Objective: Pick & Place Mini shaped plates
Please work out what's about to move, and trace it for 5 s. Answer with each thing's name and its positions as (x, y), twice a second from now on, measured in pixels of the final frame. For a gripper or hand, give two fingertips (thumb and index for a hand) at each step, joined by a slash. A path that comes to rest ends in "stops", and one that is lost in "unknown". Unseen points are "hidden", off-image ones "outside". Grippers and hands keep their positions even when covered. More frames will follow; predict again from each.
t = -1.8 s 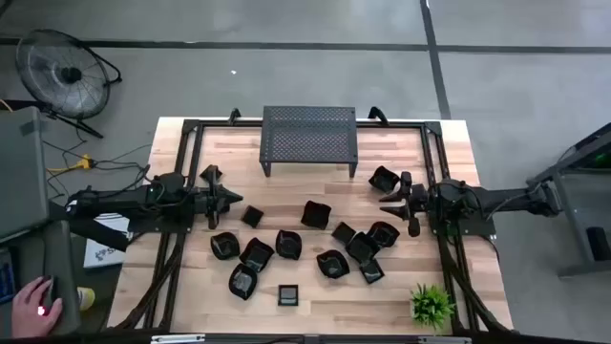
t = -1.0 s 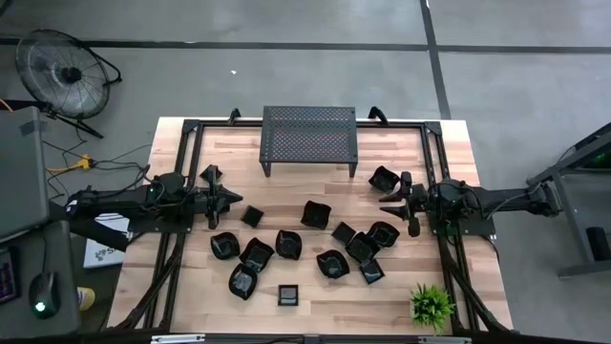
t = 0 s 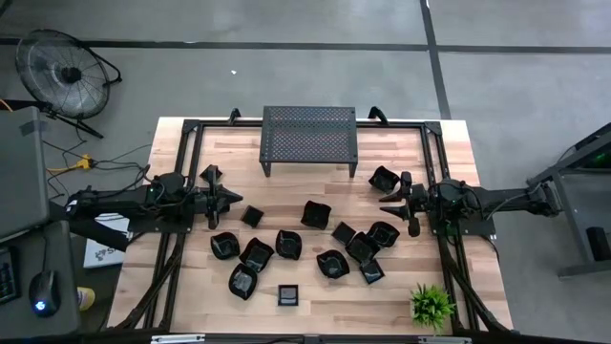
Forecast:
robot's right gripper: (379, 209)/(378, 202) (379, 209)/(378, 202) (379, 209)/(378, 202) (381, 207)/(380, 201) (381, 208)/(383, 203) (387, 219)/(391, 217) (391, 227)/(396, 224) (387, 227)/(390, 222) (389, 226)/(392, 221) (382, 228)/(385, 223) (383, 228)/(384, 226)

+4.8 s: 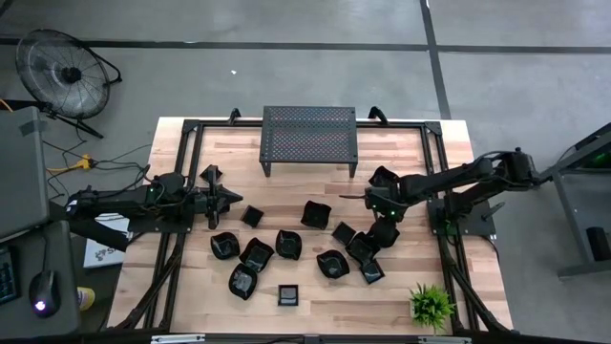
black rounded mini dish: (383, 234) (377, 226) (372, 218) (360, 191) (347, 159) (339, 135) (339, 125) (338, 123) (337, 127) (336, 131) (335, 134)
robot's right gripper: (382, 229)/(385, 224) (382, 228)/(383, 228) (379, 214)/(379, 214) (370, 186)/(370, 186) (354, 151)/(354, 151) (346, 132)/(346, 132) (344, 124)/(344, 124) (344, 124)/(344, 124) (342, 134)/(342, 134) stops

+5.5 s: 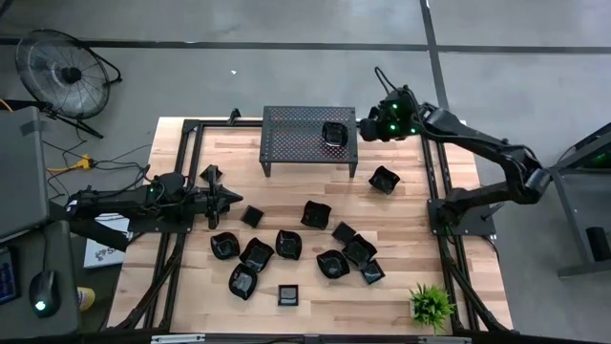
robot's right gripper: (359, 134)/(363, 135) (375, 171)/(380, 168) (382, 185)/(386, 180) (381, 196)/(384, 191) (381, 192)/(385, 187) (378, 194)/(381, 188) (376, 190)/(380, 185) (376, 195)/(379, 190) stops

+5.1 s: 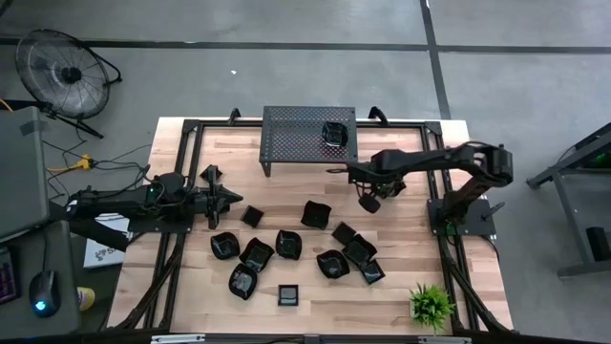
black square mini dish: (390, 182) (397, 167) (392, 151) (377, 147) (343, 139) (319, 135) (311, 132) (306, 128) stops
robot's right gripper: (383, 190)/(383, 190) (392, 174)/(392, 174) (384, 156)/(384, 156) (368, 152)/(368, 152) (338, 144)/(338, 144) (312, 139)/(312, 139) (306, 142)/(306, 141) stops

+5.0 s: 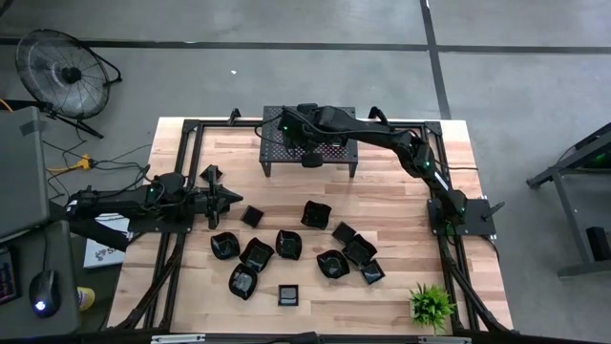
robot's right gripper: (305, 138)/(304, 137) (305, 143)/(304, 135) (316, 148)/(317, 139) (331, 172)/(332, 163) (330, 186)/(332, 176) (357, 205)/(359, 197) (378, 228)/(381, 221) (373, 245)/(377, 240) (372, 248)/(376, 243) stops

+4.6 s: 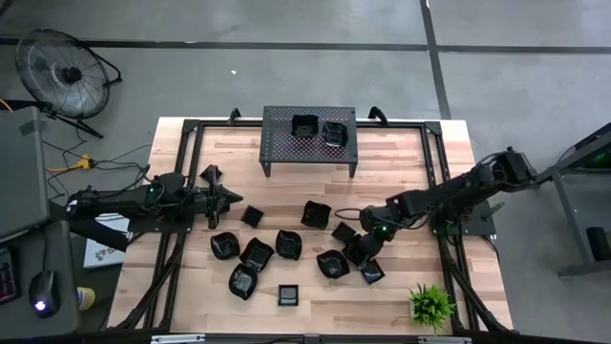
black square mini dish: (359, 250) (359, 250) (359, 250) (360, 247) (357, 229) (352, 208) (330, 165) (306, 128) (302, 113) (304, 114) (306, 118)
hand on the right: outside outside outside outside outside outside outside outside (334, 342)/(347, 341) (344, 342)/(354, 337) (353, 342)/(360, 333)
robot's right gripper: (368, 249)/(373, 244) (368, 248)/(372, 243) (367, 248)/(371, 244) (368, 245)/(368, 245) (368, 235)/(368, 235) (361, 207)/(361, 206) (343, 164)/(343, 164) (315, 127)/(315, 127) (311, 116)/(311, 116) (310, 118)/(311, 118) (314, 123)/(315, 123)

